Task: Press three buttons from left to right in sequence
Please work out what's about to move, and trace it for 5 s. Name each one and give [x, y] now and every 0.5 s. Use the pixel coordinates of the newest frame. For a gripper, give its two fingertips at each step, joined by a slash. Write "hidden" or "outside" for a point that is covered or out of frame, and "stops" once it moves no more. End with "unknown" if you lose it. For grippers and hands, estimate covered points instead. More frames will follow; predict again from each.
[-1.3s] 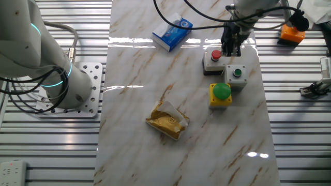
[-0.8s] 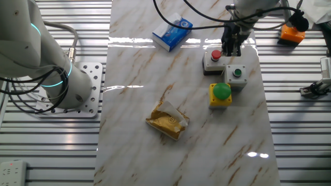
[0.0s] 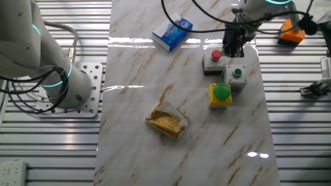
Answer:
gripper: [223, 55]/[223, 55] [218, 56]/[218, 56] [218, 51]/[218, 51] [216, 52]/[216, 52] [215, 53]/[215, 53] stops

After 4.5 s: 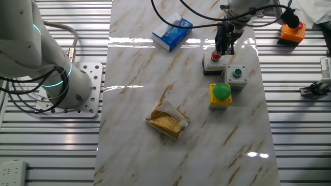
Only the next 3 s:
gripper: [216, 55]/[216, 55] [216, 55]/[216, 55] [216, 51]/[216, 51] [216, 50]/[216, 50] [215, 54]/[215, 54] [214, 69]/[214, 69] [214, 70]/[214, 70]

